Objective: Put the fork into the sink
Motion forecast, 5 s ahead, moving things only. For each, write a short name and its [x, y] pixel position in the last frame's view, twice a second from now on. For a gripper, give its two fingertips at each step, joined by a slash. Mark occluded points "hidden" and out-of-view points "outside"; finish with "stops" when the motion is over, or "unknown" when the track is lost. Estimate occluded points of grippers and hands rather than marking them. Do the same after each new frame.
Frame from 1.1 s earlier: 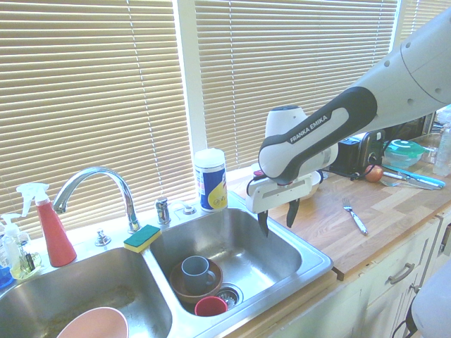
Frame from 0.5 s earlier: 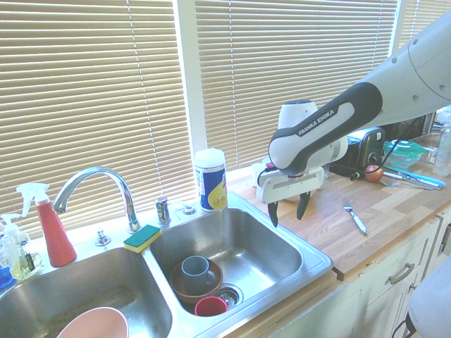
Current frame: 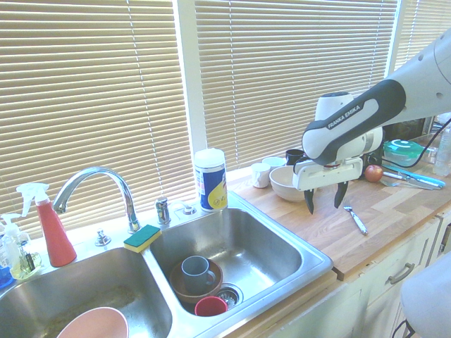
silver fork: [355, 216] [355, 216] [355, 216] [355, 216] [355, 216] [354, 217] [351, 214] [325, 197] [265, 209] [253, 242] [250, 262]
robot gripper: [312, 214]/[336, 208] [331, 218]/[355, 214] [345, 221]/[370, 218] [349, 223]/[368, 221] [353, 225]/[366, 224] [357, 225]/[363, 225] [354, 222]/[360, 221] [329, 204]/[334, 203] [270, 219]/[276, 217] [260, 252]/[265, 249] [255, 270]/[260, 268]

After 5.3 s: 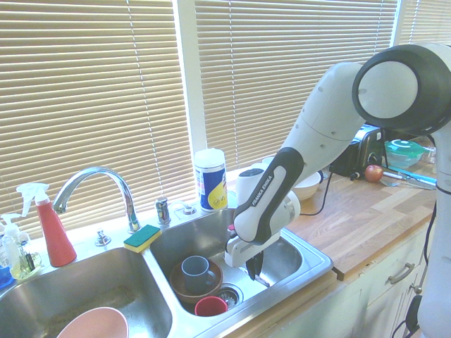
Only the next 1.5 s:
silver fork: [248, 272] [249, 280] [250, 285] [250, 286]
robot gripper: [253, 280]/[257, 277] [254, 289]/[259, 286] [256, 294]/[260, 291] [256, 295]/[261, 291]

